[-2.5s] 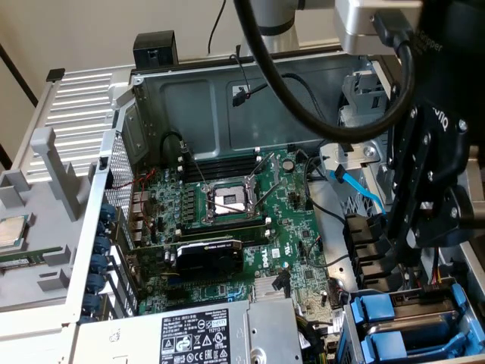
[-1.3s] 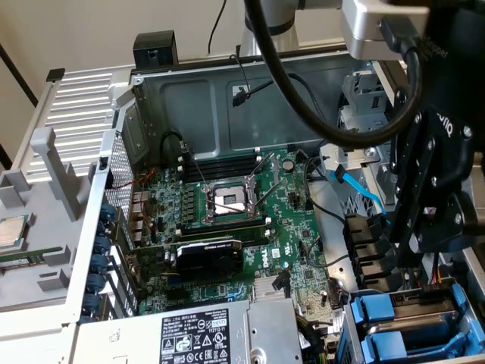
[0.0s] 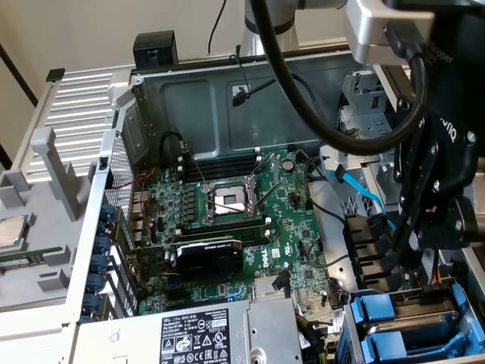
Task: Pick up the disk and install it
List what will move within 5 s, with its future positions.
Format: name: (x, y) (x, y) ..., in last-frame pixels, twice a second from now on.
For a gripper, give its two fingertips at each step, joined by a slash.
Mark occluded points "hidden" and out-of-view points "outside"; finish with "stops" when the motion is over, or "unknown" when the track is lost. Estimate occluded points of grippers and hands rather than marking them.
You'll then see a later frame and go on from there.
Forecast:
black robot gripper: (401, 256)/(410, 268) (401, 257)/(411, 269) (402, 258)/(411, 269) (402, 259)/(411, 271) (402, 261)/(411, 273) (401, 268)/(410, 279) (399, 274)/(409, 285) (396, 279)/(406, 291) (395, 283)/(405, 295) stops

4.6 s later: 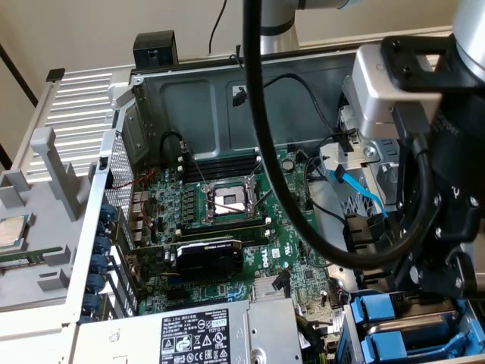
black robot gripper: (395, 285)/(405, 297) (396, 286)/(406, 298) (399, 288)/(409, 300) (401, 289)/(411, 302) (402, 291)/(411, 303) (402, 292)/(411, 305) stops

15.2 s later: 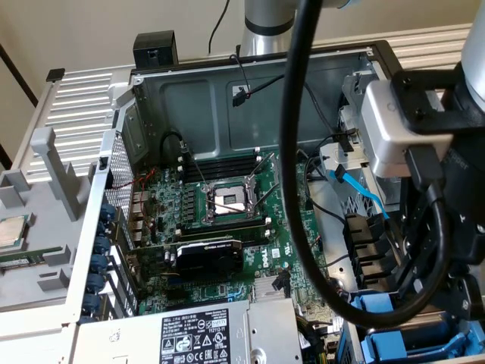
black robot gripper: (401, 303)/(411, 315) (400, 303)/(410, 315) (401, 303)/(410, 315) (401, 303)/(411, 315) (402, 303)/(411, 315) (401, 304)/(411, 316) (401, 304)/(411, 316) (400, 305)/(410, 317) (400, 300)/(412, 317) (400, 288)/(417, 318) (400, 277)/(421, 318)

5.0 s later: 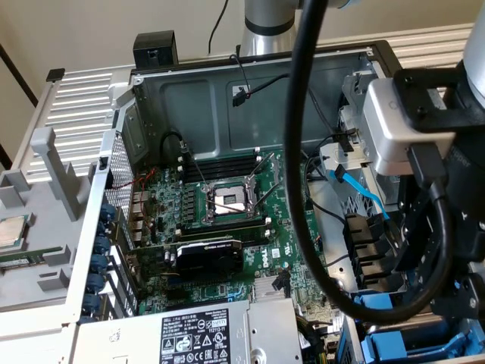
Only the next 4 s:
black robot gripper: (400, 277)/(421, 318) (404, 264)/(428, 312) (407, 257)/(432, 307) (408, 253)/(434, 303) (408, 253)/(434, 303) (408, 253)/(434, 303) (409, 256)/(430, 295) (410, 260)/(425, 287) (412, 269)/(422, 284)

